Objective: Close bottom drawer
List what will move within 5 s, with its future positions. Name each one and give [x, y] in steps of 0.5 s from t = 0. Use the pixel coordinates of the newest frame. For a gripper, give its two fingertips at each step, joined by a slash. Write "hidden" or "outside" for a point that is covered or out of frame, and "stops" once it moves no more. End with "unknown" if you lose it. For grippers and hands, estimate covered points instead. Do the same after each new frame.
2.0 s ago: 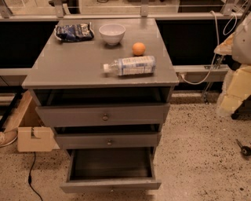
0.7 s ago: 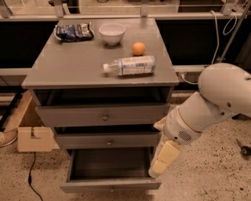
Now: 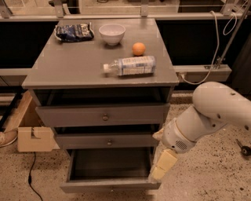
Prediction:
robot gripper: [153, 136]/[151, 181] [145, 153]/[148, 194] [138, 166]/[144, 199] [137, 170]/[144, 199] [140, 171]/[146, 199] [144, 175]/[154, 199] [147, 181]/[158, 199] [146, 185]/[160, 199] [145, 189]/[158, 199] [145, 194]/[155, 199] [145, 199]/[152, 199]

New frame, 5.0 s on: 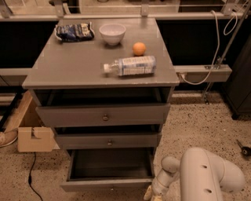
gray drawer with round knob: [112, 168] [111, 166] [112, 164] [112, 164] [112, 164] [112, 163] [112, 161] [112, 158] [112, 156] [112, 153] [112, 151]
robot gripper: [145, 199]/[152, 199] [145, 199]/[147, 199] [143, 195]/[146, 197] [143, 195]/[145, 197] [139, 192]/[141, 194] [135, 187]/[137, 189] [132, 180]/[133, 183] [130, 175]/[131, 178] [127, 170]/[129, 173] [125, 165]/[126, 168] [123, 162]/[124, 165]

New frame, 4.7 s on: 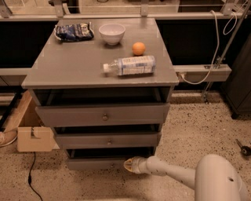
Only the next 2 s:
robot gripper: [124, 164]/[125, 166] [123, 162]/[124, 165] [122, 160]/[122, 163] [124, 161]/[125, 164] [132, 168]/[133, 171]

